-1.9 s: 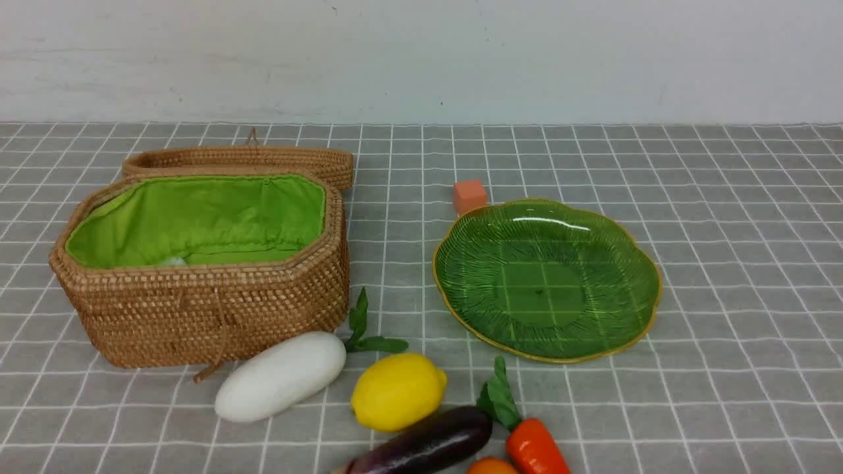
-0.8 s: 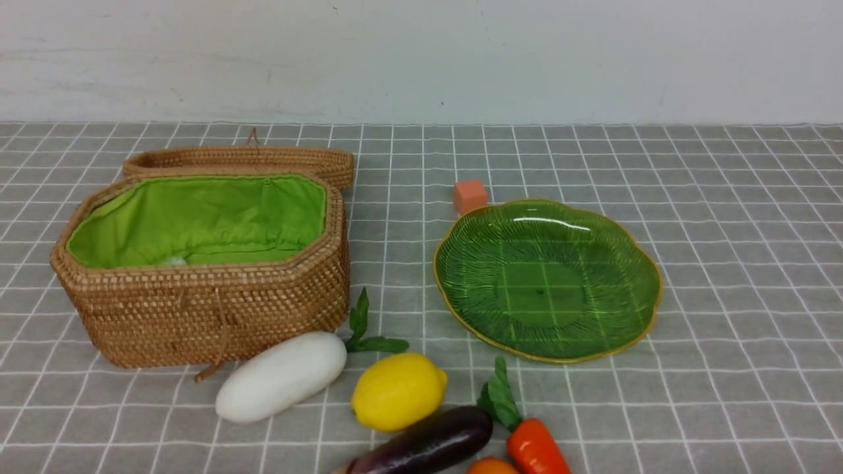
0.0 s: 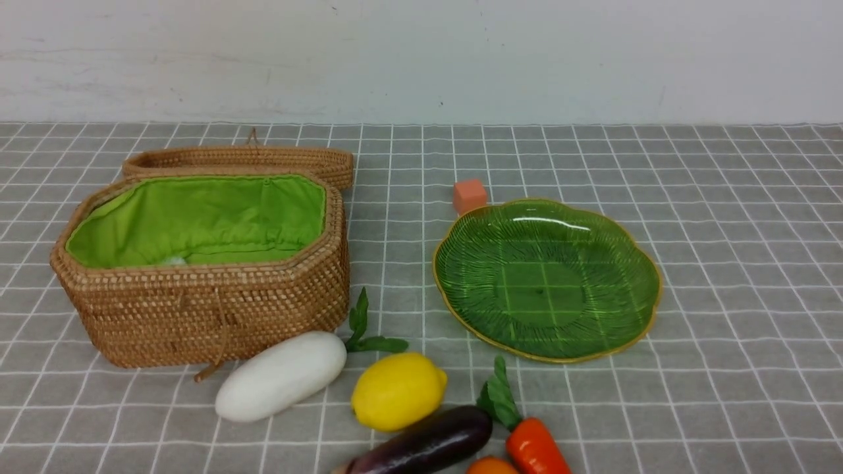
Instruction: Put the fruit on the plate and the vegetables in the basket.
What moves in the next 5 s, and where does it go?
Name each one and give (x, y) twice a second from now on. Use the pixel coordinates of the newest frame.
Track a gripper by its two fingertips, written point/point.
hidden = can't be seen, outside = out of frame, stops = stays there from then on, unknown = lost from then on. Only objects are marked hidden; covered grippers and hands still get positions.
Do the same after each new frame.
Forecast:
orange carrot with green leaves: (535, 445) (535, 445) (535, 445) (535, 445) (535, 445) (535, 445) (536, 441) (475, 316) (270, 161) (207, 125) (192, 262)
purple eggplant: (418, 448) (418, 448) (418, 448) (418, 448) (418, 448) (418, 448) (406, 449) (398, 450) stops
robot's right gripper: outside outside outside (815, 405)/outside (654, 470)/(695, 437) outside outside (540, 400)/(560, 375) (316, 232)/(334, 212) (237, 192)/(256, 177) (233, 233)/(270, 193)

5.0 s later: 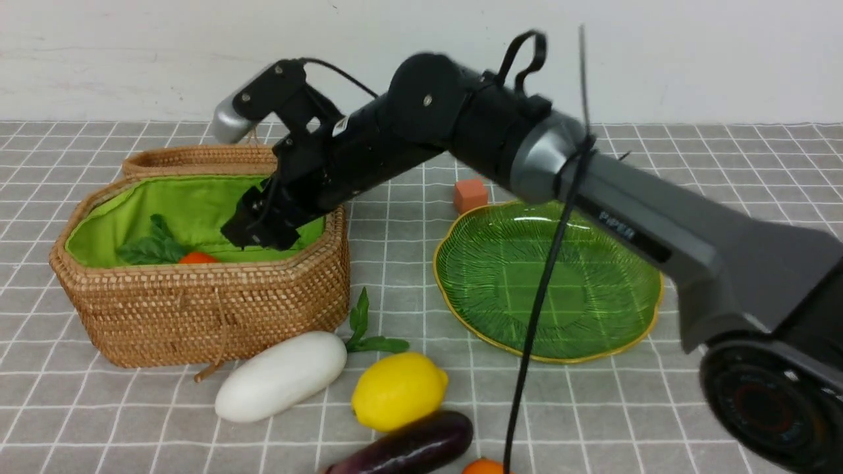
orange mango: (486, 470) (486, 470) (486, 470) (486, 470) (468, 473) (495, 469) (641, 275) (585, 269) (536, 272) (503, 283) (516, 284)
robot's right gripper: (233, 233)/(270, 193) (374, 286)/(401, 230) (482, 381)/(543, 351) (478, 460)/(549, 450) outside outside (596, 299)/(646, 302) (530, 274)/(569, 277) (514, 282)/(566, 284) (513, 313)/(545, 290) (414, 398)/(434, 338)

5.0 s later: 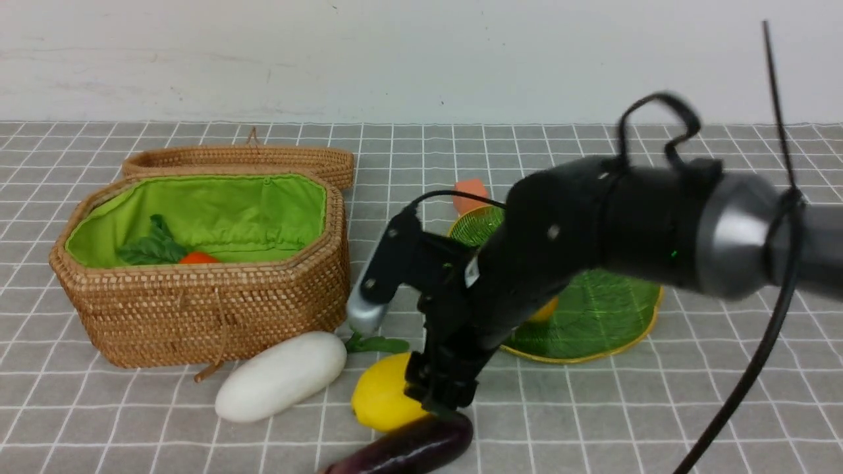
yellow lemon: (399, 391) (399, 391) (399, 390) (402, 385) (402, 388) (384, 392) (387, 379) (436, 316) (544, 248) (565, 248) (600, 265)
robot's right gripper: (414, 398)/(434, 338) (381, 415)/(400, 349) (376, 409)/(393, 353) (408, 320)/(408, 320) (374, 371)/(390, 341) (376, 420)/(402, 368) (376, 418)/(402, 366) (424, 337)/(456, 293) (530, 263)/(574, 249) (539, 270)/(588, 257) (486, 315)/(508, 275)

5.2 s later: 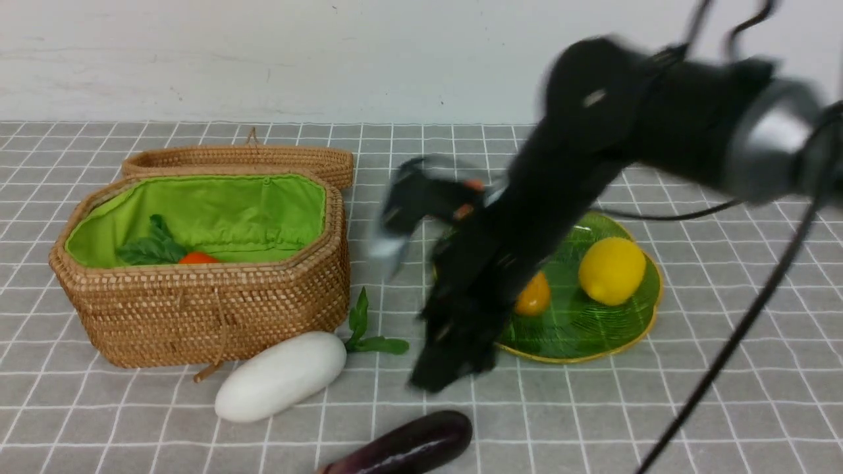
yellow lemon: (611, 271) (606, 266) (603, 261) (598, 259) (595, 262) (597, 262) stops
purple eggplant: (398, 450) (397, 420) (396, 387) (366, 318) (286, 194) (242, 140) (240, 157) (236, 224) (234, 246) stops
robot's right gripper: (422, 383)/(429, 326) outside/(318, 443) outside/(338, 463) (304, 333)/(313, 303) (212, 175)/(233, 153) (166, 92)/(189, 71) (188, 134)/(211, 116) (164, 140)/(207, 110) (212, 175)/(220, 160) (558, 83)/(559, 83) (683, 246)/(685, 246)

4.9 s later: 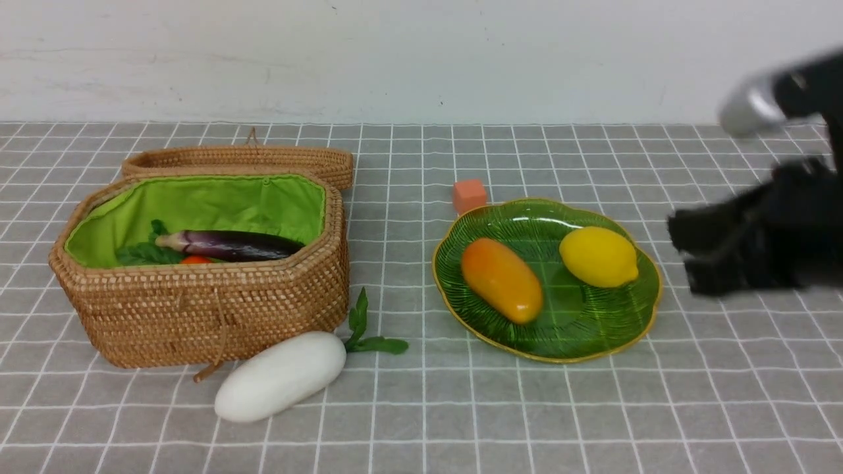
robot's left gripper: outside outside outside outside outside outside outside outside outside outside (73, 353)/(103, 337)
robot's right gripper: (667, 230)/(669, 230) (731, 314)/(734, 313) (734, 316)/(738, 314) outside outside outside outside stops

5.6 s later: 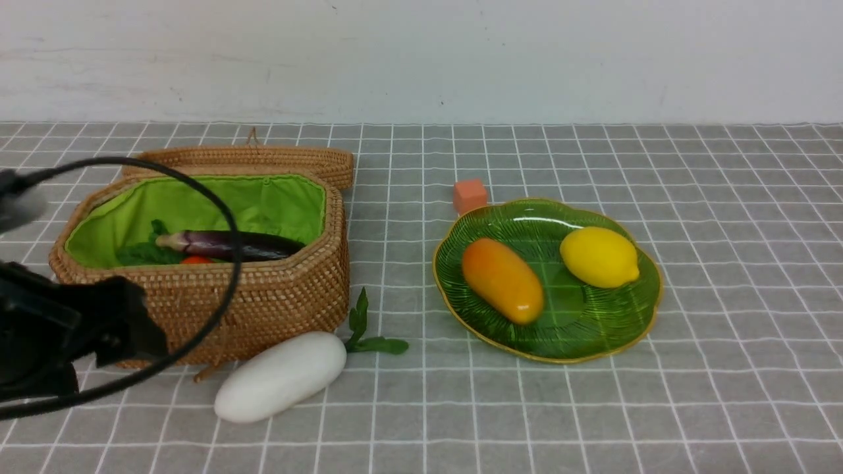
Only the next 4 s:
dark purple round fruit: hidden hidden hidden hidden (470, 293) (541, 298) (611, 303) (593, 310) (576, 317)
robot's left gripper: (76, 374)/(160, 344) outside outside outside (469, 281)/(525, 284) (504, 280)/(569, 278) (396, 194)/(456, 221) (254, 356)/(300, 405) (267, 354)/(311, 397)

